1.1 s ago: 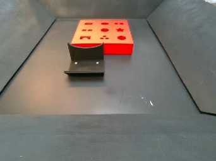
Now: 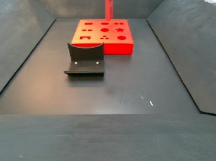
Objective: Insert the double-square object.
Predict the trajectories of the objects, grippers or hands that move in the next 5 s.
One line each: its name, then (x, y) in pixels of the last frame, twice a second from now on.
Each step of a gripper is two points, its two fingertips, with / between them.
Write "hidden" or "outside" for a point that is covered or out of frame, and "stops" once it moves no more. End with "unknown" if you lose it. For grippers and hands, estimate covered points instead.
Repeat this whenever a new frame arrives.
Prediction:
red double-square peg: (109, 7) (104, 10) (100, 12) (97, 12) (93, 13) (88, 15) (84, 17) (85, 17) (87, 17) (87, 16) (87, 15)
robot gripper: outside (107, 4)/(102, 2) (101, 7)/(99, 5) (97, 8)/(97, 5) (92, 8)/(93, 6) (88, 9)/(89, 7) (83, 12)/(85, 10) (84, 12)/(85, 10) (86, 12)/(88, 10) (86, 11)/(88, 9) (85, 10)/(87, 8)

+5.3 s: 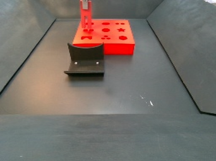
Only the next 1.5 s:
red double-square peg: (86, 14) (87, 16) (87, 17) (88, 18)
robot gripper: (85, 9)/(87, 7) (86, 11)/(87, 9) (86, 12)/(88, 10) (87, 13)/(89, 11)

